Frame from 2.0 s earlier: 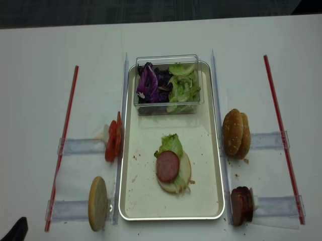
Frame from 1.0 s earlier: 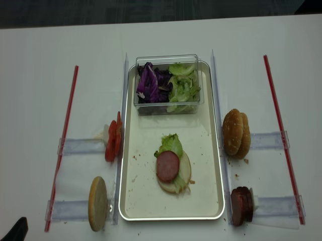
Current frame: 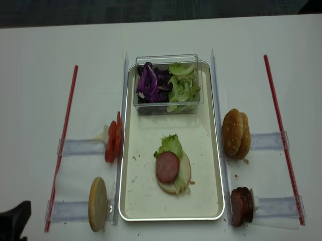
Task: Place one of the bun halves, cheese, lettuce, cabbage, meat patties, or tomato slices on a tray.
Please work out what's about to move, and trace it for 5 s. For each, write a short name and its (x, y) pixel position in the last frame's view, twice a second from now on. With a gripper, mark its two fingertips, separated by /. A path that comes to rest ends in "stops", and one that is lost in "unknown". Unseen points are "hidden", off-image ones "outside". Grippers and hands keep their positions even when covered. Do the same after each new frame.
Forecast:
black robot gripper: (0, 206)/(28, 201) (7, 150)/(41, 146) (13, 94)/(53, 91) (28, 73)/(63, 72) (44, 53)/(73, 52) (51, 47)/(79, 46) (85, 47)/(112, 48) (123, 60)/(148, 62) (138, 73)/(161, 74) (143, 84)/(163, 83) (147, 89)/(161, 88)

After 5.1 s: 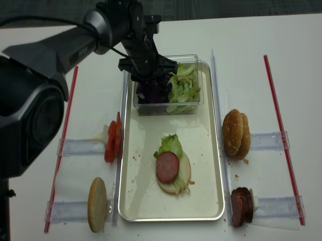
purple cabbage leaf: (153, 87) (153, 87) (153, 87) (154, 82) (154, 72) (154, 65) (157, 61) (171, 56) (173, 77) (168, 108) (163, 138)
black robot gripper: (147, 89)/(161, 89) (149, 89)/(158, 89) (151, 89)/(156, 89) (151, 82)/(156, 82) (152, 72)/(157, 72) (153, 67)/(158, 67) (156, 63)/(160, 63) (171, 57)/(176, 57) (173, 78)/(178, 78) (168, 109)/(173, 109) (163, 140)/(168, 141)

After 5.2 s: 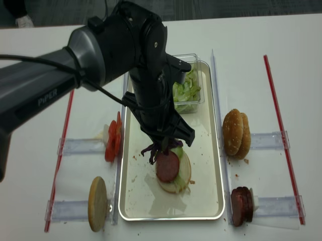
purple cabbage leaf: (162, 148) (165, 149) (166, 151) (167, 154) (167, 154) (166, 154) (166, 156) (165, 159) stops
black robot gripper: (161, 150)/(166, 151) (166, 150)/(171, 151) (168, 151)/(173, 152) (169, 154)/(174, 155) (169, 154)/(174, 155) (168, 155)/(173, 156) (168, 156)/(173, 157) (166, 155)/(175, 158) (161, 152)/(178, 161) (157, 149)/(180, 161) (155, 148)/(179, 161)

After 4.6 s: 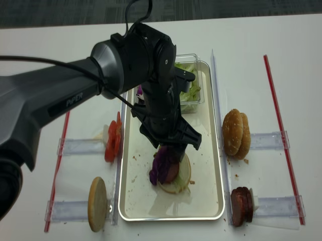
black robot gripper: (156, 148)/(180, 161) (155, 148)/(179, 161) (162, 127)/(187, 140) (165, 122)/(191, 135) (156, 108)/(183, 118) (136, 89)/(162, 96) (109, 72)/(136, 76) (97, 66)/(124, 69) (89, 63)/(116, 66) (81, 60)/(108, 63) (68, 58)/(96, 60)

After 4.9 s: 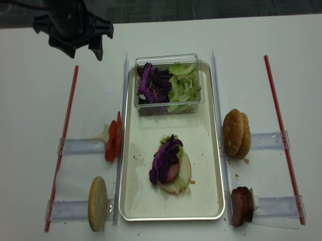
black robot gripper: (72, 58)/(100, 61) (54, 56)/(81, 56) (35, 75)/(63, 74) (22, 93)/(53, 93) (9, 116)/(42, 115) (0, 151)/(26, 148) (0, 185)/(16, 181) (0, 208)/(17, 204) (0, 225)/(14, 222) (0, 225)/(14, 221) (0, 220)/(15, 217)

